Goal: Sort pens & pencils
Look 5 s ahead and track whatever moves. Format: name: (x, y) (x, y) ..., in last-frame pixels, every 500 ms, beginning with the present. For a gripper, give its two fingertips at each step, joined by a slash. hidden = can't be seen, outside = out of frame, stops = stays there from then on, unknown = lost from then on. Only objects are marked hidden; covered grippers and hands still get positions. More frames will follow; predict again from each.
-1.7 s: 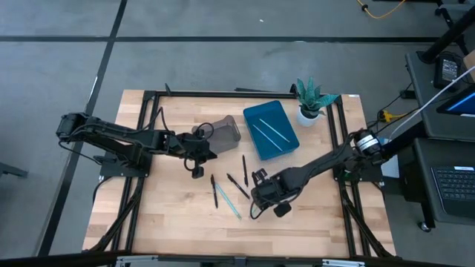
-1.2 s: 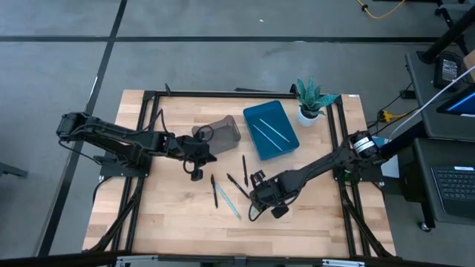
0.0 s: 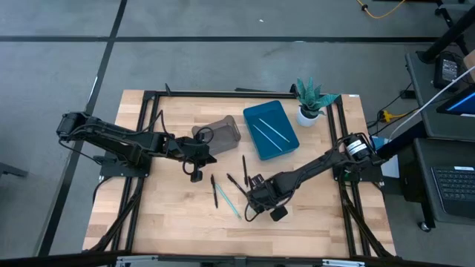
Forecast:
teal pencil: hidden hidden hidden hidden hidden hidden hidden (257, 158) (250, 155) (248, 154) hidden
robot's right gripper: (263, 203)/(260, 199) (262, 200)/(261, 199) (261, 200)/(261, 198) (260, 197)/(259, 196) (257, 190)/(256, 189) (257, 177)/(257, 176) (262, 157)/(262, 156) (257, 168)/(257, 168) (252, 170)/(252, 168) (245, 163)/(244, 156) (245, 159)/(244, 153)

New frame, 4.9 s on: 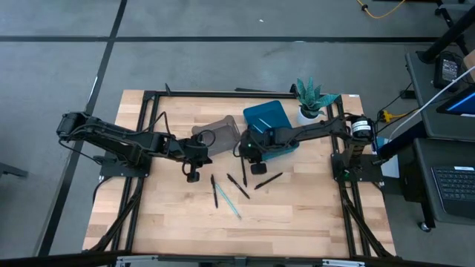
teal pencil: hidden hidden hidden hidden hidden hidden hidden (244, 161) (244, 160) (243, 154) (245, 142)
teal pencil: (275, 131) (275, 131) (276, 131) (270, 131) (260, 131) (258, 131) (256, 130) (255, 130) (255, 130) hidden (255, 130)
robot's right gripper: (245, 159)/(244, 154) (245, 158)/(244, 153) (246, 160)/(245, 155) (247, 164)/(246, 159) (245, 165)/(244, 159) (245, 164)/(245, 160) (245, 163)/(245, 161) (245, 162)/(245, 161) (245, 162)/(244, 161) (241, 157)/(241, 156) (246, 140)/(246, 139)

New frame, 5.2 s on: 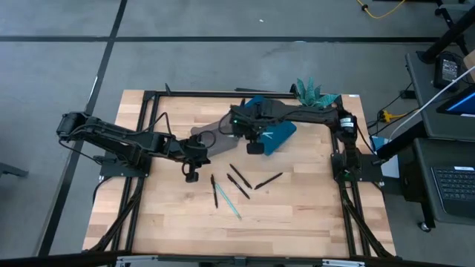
teal pencil: (247, 136) (253, 129) (259, 121) (262, 124) (260, 125) (258, 123) (258, 123) (262, 120) stops
robot's right gripper: (249, 135)/(249, 135) (257, 121)/(257, 120) (258, 118)/(258, 118) (260, 127)/(261, 126) (256, 126)/(256, 125) (255, 124)/(255, 123) (255, 124)/(256, 124) (255, 125)/(256, 123) (260, 124)/(261, 121) (262, 124)/(263, 120) (270, 151)/(271, 147)

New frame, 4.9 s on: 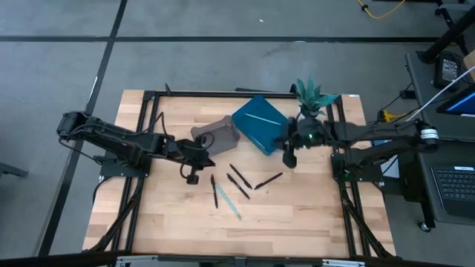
robot's left gripper: (215, 166)/(215, 166) (214, 175)/(214, 175) (224, 179)/(223, 182) (226, 180)/(224, 187) (228, 187)/(225, 194) (224, 191)/(220, 197) (225, 191)/(221, 197) (223, 193)/(219, 199) stops
robot's right gripper: (270, 146)/(271, 142) (269, 169)/(269, 165) (271, 172)/(271, 168) stops

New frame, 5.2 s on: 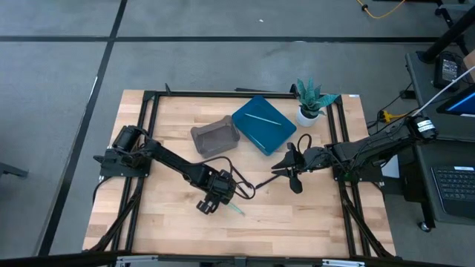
teal pencil: (227, 202) (228, 202) (229, 202) (231, 199) (235, 188) (243, 174) (251, 163) (259, 158) (264, 156) (265, 151) (266, 147)
robot's left gripper: (222, 197)/(221, 198) (223, 197)/(222, 198) (224, 197)/(223, 198) (226, 196)/(225, 197) (226, 184)/(226, 185) (231, 167)/(231, 168) (240, 160)/(239, 160) (254, 153)/(254, 154) (258, 153)/(257, 154) (261, 147)/(261, 148) (262, 145)/(261, 146)
robot's right gripper: (272, 173)/(272, 169) (272, 173)/(272, 169) (272, 173)/(272, 169) (272, 173)/(272, 169) (273, 173)/(273, 169) (275, 174)/(275, 170) (277, 174)/(276, 171) (277, 173)/(277, 169) (277, 165)/(277, 161) (277, 157)/(278, 153) (274, 153)/(276, 144)

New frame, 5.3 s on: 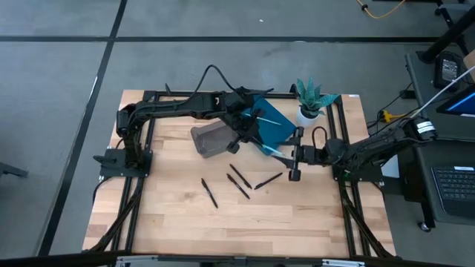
teal pencil: (266, 147) (266, 147) (268, 146) (269, 146) (272, 142) (275, 136) (278, 127) (276, 119) (267, 115) (263, 114) (263, 116)
robot's left gripper: (262, 144)/(262, 145) (262, 144)/(262, 144) (262, 144)/(261, 145) (262, 143)/(260, 145) (250, 132)/(248, 137) (246, 136)/(244, 140) (235, 136)/(233, 141) (221, 137)/(220, 141) (217, 137)/(217, 142) stops
robot's right gripper: (272, 155)/(273, 144) (263, 153)/(264, 142) (263, 148)/(264, 145) (263, 147)/(263, 146) (263, 147)/(263, 146) (263, 137)/(263, 135) (267, 129)/(267, 128) (269, 119)/(269, 118) (263, 119)/(264, 118) (263, 118)/(264, 117) (265, 122)/(265, 122)

